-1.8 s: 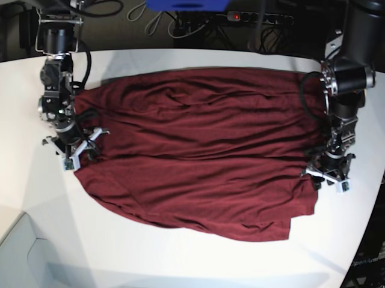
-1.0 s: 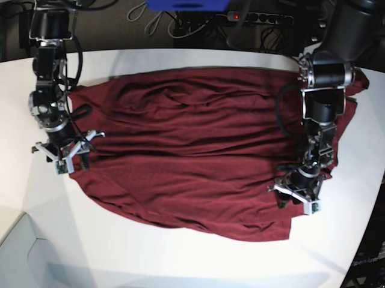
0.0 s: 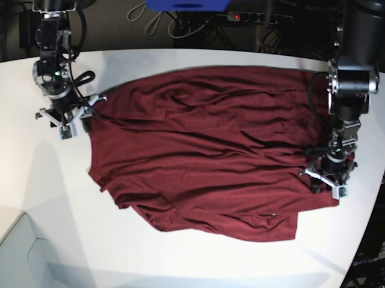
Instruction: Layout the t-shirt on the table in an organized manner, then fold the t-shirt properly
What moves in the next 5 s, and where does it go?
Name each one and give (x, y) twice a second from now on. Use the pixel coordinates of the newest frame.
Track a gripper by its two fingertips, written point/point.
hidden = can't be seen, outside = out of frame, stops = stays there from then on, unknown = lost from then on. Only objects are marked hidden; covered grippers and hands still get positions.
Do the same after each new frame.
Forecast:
dark red t-shirt: (219, 148) (219, 148) (218, 148) (212, 149) (205, 152) (206, 150) (209, 147) (206, 144) stops
robot's left gripper: (325, 194)/(313, 196) (324, 204)/(312, 207) (329, 179)/(318, 182) (337, 148)/(327, 153) (327, 143)/(316, 147) (344, 122)/(333, 126) (346, 118)/(336, 122) (349, 138)/(337, 142) (358, 130)/(347, 135) (371, 110)/(351, 115) (383, 77)/(361, 82)
robot's right gripper: (89, 133)/(76, 136) (127, 182)/(113, 186) (137, 191)/(134, 192) (103, 198)/(102, 198) (104, 211)/(103, 211) (111, 187)/(110, 187) (123, 143)/(122, 143) (106, 107)/(105, 107) (103, 102)/(102, 102) (102, 112)/(101, 112) (97, 104)/(93, 104)

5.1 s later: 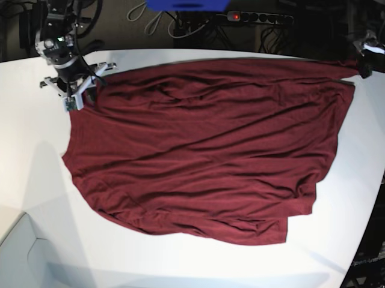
robot's left gripper: outside/(363, 76) (377, 70)/(355, 77) (366, 73)/(345, 80) (366, 74)/(345, 82) (360, 77)/(350, 80) (355, 80)/(353, 81) (360, 89)/(358, 90) (375, 88)/(373, 88) (375, 81)/(373, 81) stops
robot's right gripper: (96, 101)/(86, 103) (101, 97)/(85, 101) (101, 96)/(85, 100) (100, 97)/(85, 101) (100, 97)/(85, 101) (103, 95)/(87, 101) (154, 79)/(135, 90) (171, 68)/(152, 79) (174, 73)/(157, 83) (162, 72)/(161, 73) (141, 67)/(140, 68)

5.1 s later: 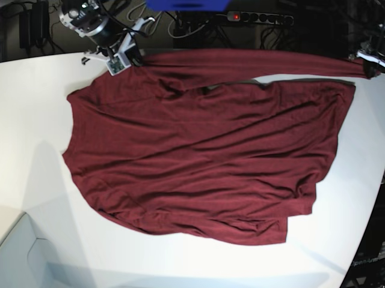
dark red t-shirt: (206, 140) (206, 142) (205, 150) (205, 156) stops
robot's left gripper: (370, 76)/(368, 77) (362, 89)/(360, 90) (363, 99)/(361, 100) (364, 108)/(362, 108) (353, 101)/(351, 102) (362, 92)/(360, 92) (349, 114)/(347, 114) (356, 110)/(341, 114) (361, 100)/(337, 107) (358, 90)/(331, 98) (355, 94)/(329, 103)
robot's right gripper: (141, 65)/(140, 66) (137, 72)/(136, 73) (136, 88)/(135, 89) (137, 124)/(136, 124) (144, 129)/(143, 130) (145, 136)/(144, 137) stops

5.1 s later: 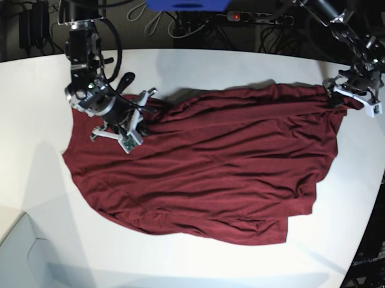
dark red t-shirt: (204, 157) (205, 157) (205, 156) (205, 156) (205, 156) (205, 156) (205, 156) (206, 153) (207, 148) stops
robot's left gripper: (356, 96)/(330, 105) (343, 107)/(341, 108) (348, 110)/(346, 111) (349, 110)/(347, 111) (349, 109)/(347, 109) (349, 108)/(347, 109) (349, 108)/(347, 108) (350, 110)/(348, 110) (360, 114)/(358, 114) (360, 113)/(358, 114) (367, 120)/(365, 120)
robot's right gripper: (146, 135)/(146, 136) (151, 135)/(136, 145) (182, 105)/(168, 118) (190, 110)/(176, 123) (189, 111)/(175, 123) (195, 105)/(184, 117) (181, 106)/(181, 107) (182, 82)/(181, 83) (183, 67)/(183, 68) (190, 53)/(189, 54) (187, 63)/(186, 64)

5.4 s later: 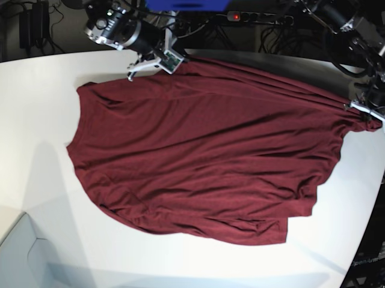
robot's right gripper: (186, 60)/(186, 60) (187, 58)/(185, 62) (169, 67)/(158, 79) (150, 80)/(138, 90) (149, 80)/(145, 84) (147, 90)/(146, 91) (143, 111)/(142, 112) (141, 119)/(140, 120) (140, 116)/(123, 127) (195, 67)/(181, 82) (204, 55)/(189, 72)

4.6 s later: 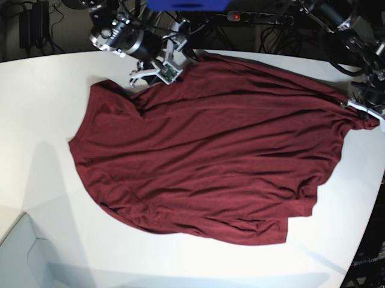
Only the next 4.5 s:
dark red t-shirt: (211, 148) (211, 148) (211, 148) (210, 149) (209, 154) (205, 159) (201, 162) (199, 163) stops
robot's left gripper: (363, 118)/(361, 118) (363, 118)/(361, 118) (363, 117)/(361, 118) (365, 117)/(363, 118) (370, 121)/(368, 121) (363, 138)/(361, 139) (352, 155)/(350, 155) (331, 166)/(329, 167) (337, 173)/(334, 173) (343, 168)/(331, 170)
robot's right gripper: (197, 63)/(182, 79) (205, 53)/(190, 69) (205, 61)/(196, 71) (194, 66)/(192, 67) (193, 83)/(191, 85) (190, 109)/(188, 111) (183, 120)/(181, 121) (178, 128)/(177, 129) (178, 128)/(176, 130) (169, 137)/(153, 151)

